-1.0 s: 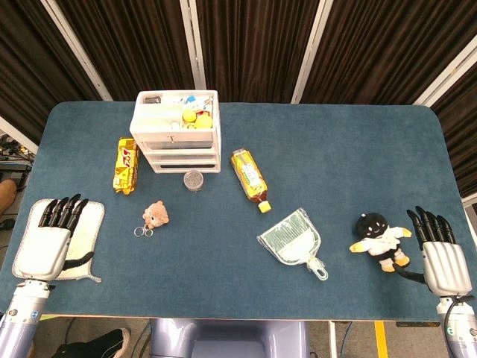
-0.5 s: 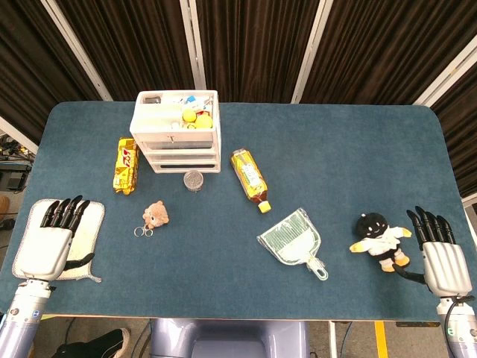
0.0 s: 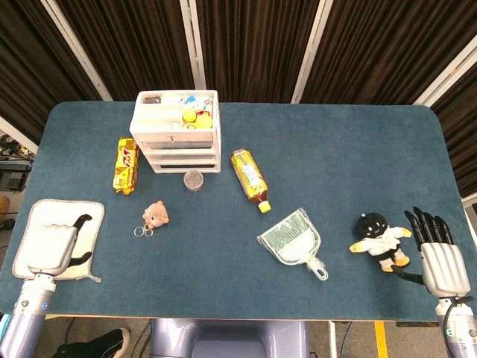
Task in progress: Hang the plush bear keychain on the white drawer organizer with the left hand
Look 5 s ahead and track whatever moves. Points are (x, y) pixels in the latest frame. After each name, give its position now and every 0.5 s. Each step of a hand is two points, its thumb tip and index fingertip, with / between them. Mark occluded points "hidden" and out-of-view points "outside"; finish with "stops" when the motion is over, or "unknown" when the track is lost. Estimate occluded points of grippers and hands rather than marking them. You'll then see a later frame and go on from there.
plush bear keychain: (154, 216) (154, 216) (154, 216) (154, 216) (154, 216) (155, 216) (161, 212) (167, 201) (176, 180) (186, 162) (180, 163)
left robot hand: (91, 254)/(91, 218) (105, 245)/(104, 223) (131, 239)/(130, 220) (139, 236)/(138, 223) (140, 231)/(140, 224) (142, 228)/(141, 220) (153, 208)/(155, 199) (167, 184)/(171, 176) (175, 163)/(180, 157) (182, 148)/(187, 142) (177, 145)/(183, 139)

